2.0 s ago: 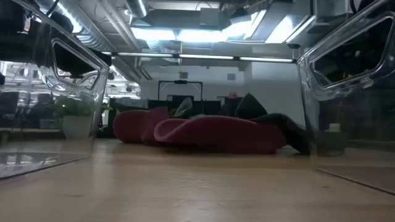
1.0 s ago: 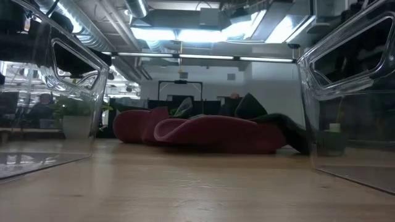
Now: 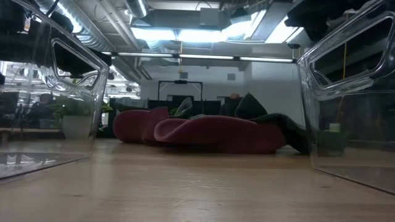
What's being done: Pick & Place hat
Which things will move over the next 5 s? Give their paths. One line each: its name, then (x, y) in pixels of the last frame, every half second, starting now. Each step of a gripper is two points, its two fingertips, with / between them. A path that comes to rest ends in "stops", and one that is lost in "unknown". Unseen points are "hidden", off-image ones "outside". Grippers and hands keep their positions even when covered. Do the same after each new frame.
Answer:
dark green cap: (273, 125) (273, 125) (273, 125) (273, 125) (273, 125) (272, 125) (272, 126) (272, 126) (274, 122) (276, 108) (287, 83)
robot's right gripper: (287, 17)/(284, 25) (306, 39)/(296, 46) (306, 73)/(296, 76) (311, 112)/(300, 111) (301, 129)/(290, 123) (297, 140)/(287, 132) (292, 137)/(289, 135) (293, 137)/(292, 137) (300, 126)/(300, 126) (291, 80)/(291, 80) (299, 28)/(299, 28)

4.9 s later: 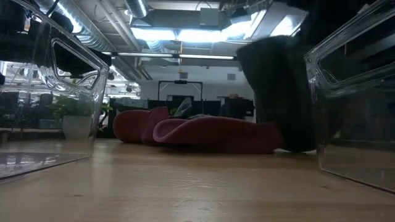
dark green cap: (286, 91) (291, 52) (285, 37) (285, 62) (292, 102) (296, 128) stops
robot's right gripper: (303, 42)/(303, 42) outside outside (277, 22)/(277, 22) (308, 69)/(308, 69) (322, 112)/(322, 114) (320, 106)/(321, 120) (309, 116)/(314, 135) (318, 134)/(325, 152) (305, 135)/(313, 155) (301, 137)/(305, 149)

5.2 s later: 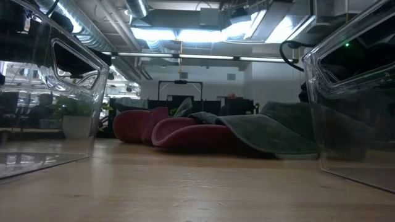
dark green cap: (297, 130) (287, 130) (264, 122) (250, 92) (260, 51) (285, 22) hidden hidden hidden hidden hidden
robot's right gripper: (302, 140)/(304, 145) (293, 127)/(293, 130) (268, 93)/(269, 97) (243, 44)/(243, 47) (242, 4)/(242, 7) outside outside outside outside outside outside

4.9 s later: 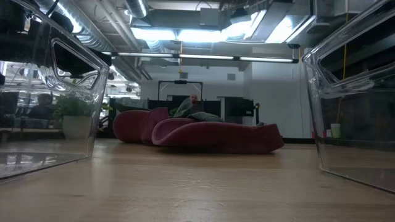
dark green cap: hidden hidden hidden hidden hidden hidden hidden (383, 46) (370, 67) (370, 64) (370, 62)
robot's right gripper: outside outside outside outside outside outside outside outside outside outside outside/(383, 22)

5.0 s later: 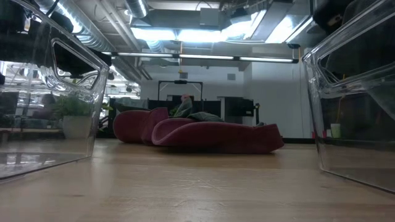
robot's right gripper: outside/(383, 22) outside/(311, 25) (250, 41)/(248, 61) (212, 93)/(221, 102) (210, 106)/(219, 107) (210, 110)/(224, 114) (201, 112)/(214, 112) (200, 127)/(213, 124) (200, 129)/(211, 121) (205, 126)/(208, 124) (202, 132)/(203, 132)

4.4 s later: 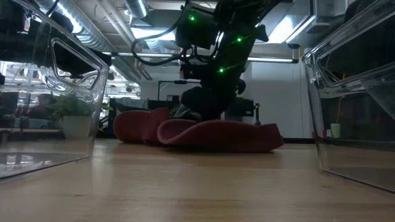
grey-green cap: (196, 123) (197, 114) (198, 106) (199, 97) (200, 88) (201, 79) (205, 87) (209, 99) (213, 104) (213, 106) (210, 112)
red cap: (220, 136) (216, 136) (211, 136) (208, 135) (208, 133) stops
red cap: (146, 126) (143, 127) (139, 128) (137, 128) (134, 128) stops
robot's right gripper: (204, 126)/(208, 123) (202, 132)/(203, 131) (192, 108)/(192, 108) (176, 45)/(176, 46) outside (192, 23)/(192, 23) (204, 68)/(204, 69) (230, 80)/(230, 80) (232, 62)/(232, 63) (240, 88)/(240, 88) (230, 79)/(231, 83)

